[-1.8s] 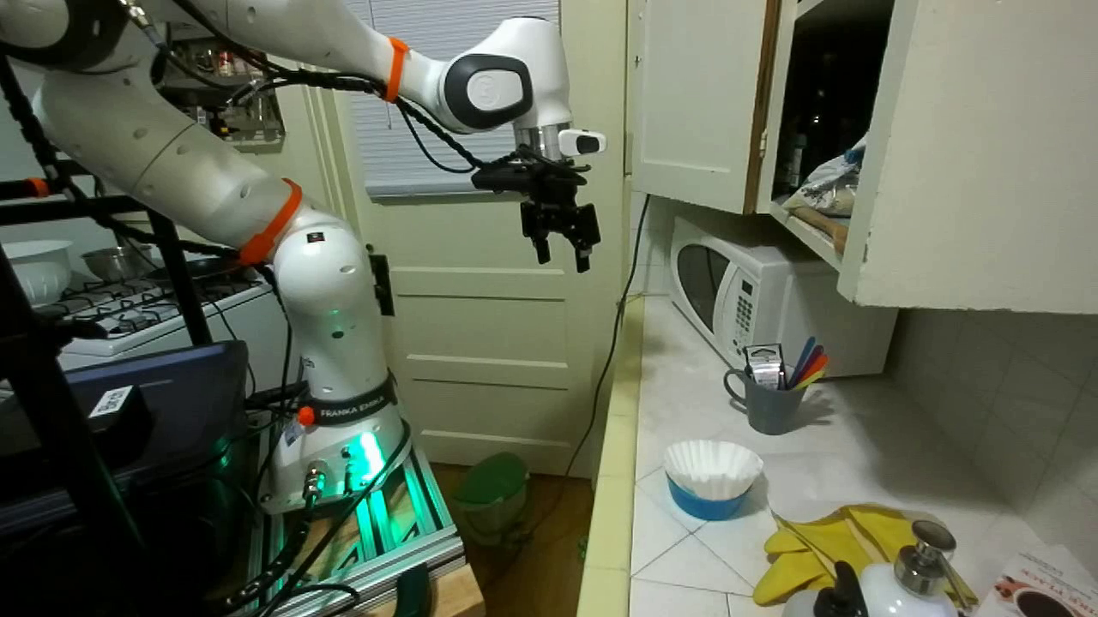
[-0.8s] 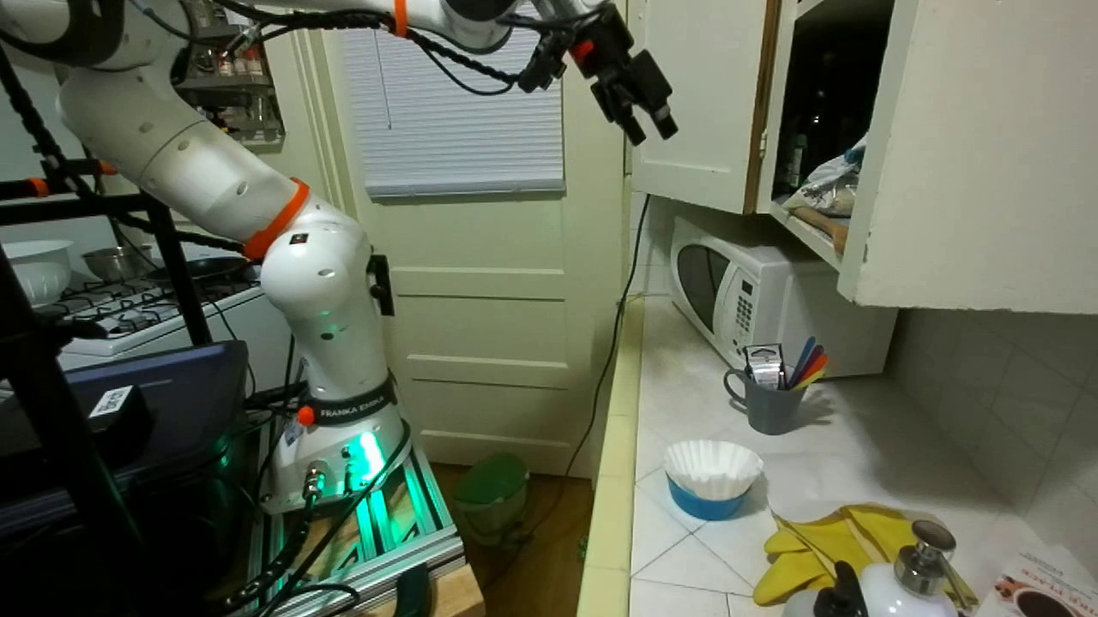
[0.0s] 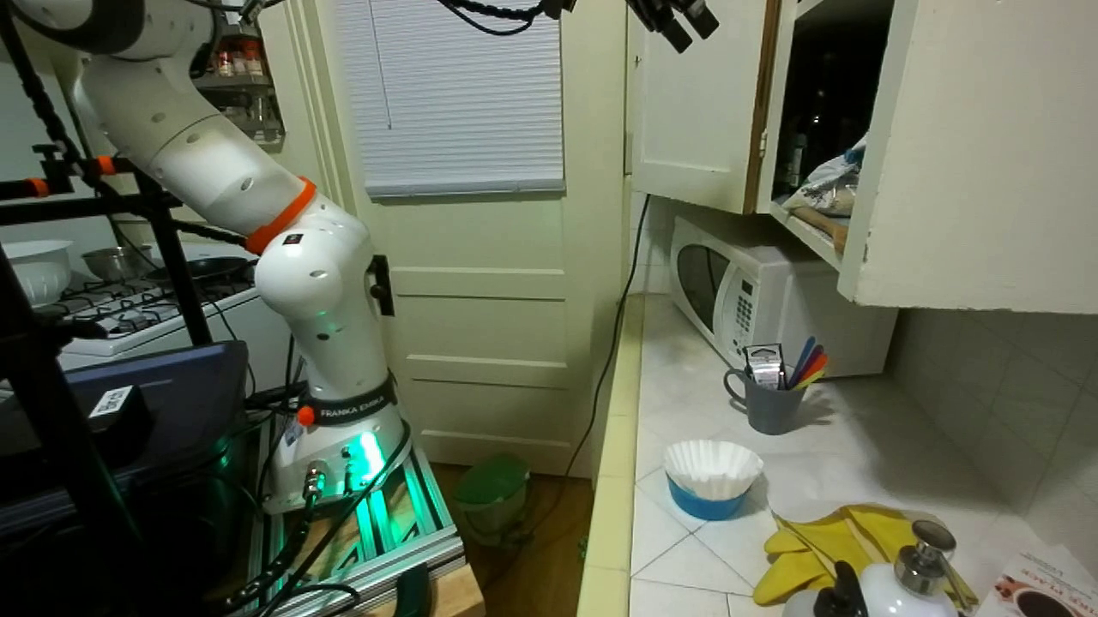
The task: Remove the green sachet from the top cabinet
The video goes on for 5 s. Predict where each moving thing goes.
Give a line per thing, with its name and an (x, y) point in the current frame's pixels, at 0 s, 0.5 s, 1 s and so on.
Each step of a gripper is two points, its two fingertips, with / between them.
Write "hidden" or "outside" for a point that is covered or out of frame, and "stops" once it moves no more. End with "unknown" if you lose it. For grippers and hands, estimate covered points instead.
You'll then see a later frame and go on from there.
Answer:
gripper: (713, 32)/(688, 49) outside outside outside outside outside outside outside outside outside outside

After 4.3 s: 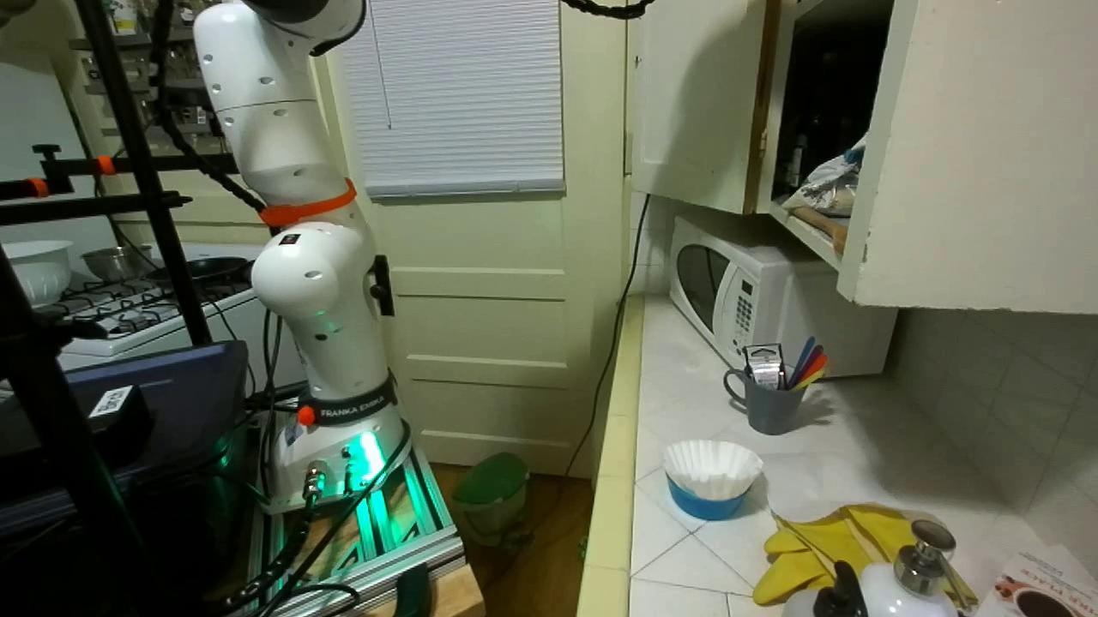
green sachet: hidden hidden hidden hidden hidden (750, 12) (687, 140) (681, 261) (679, 296) (677, 392) (691, 440)
gripper: outside outside outside outside outside outside/(718, 1) (668, 134)/(668, 134) (664, 244)/(664, 244) (660, 272)/(659, 272) (663, 377)/(663, 377) (682, 413)/(682, 412)

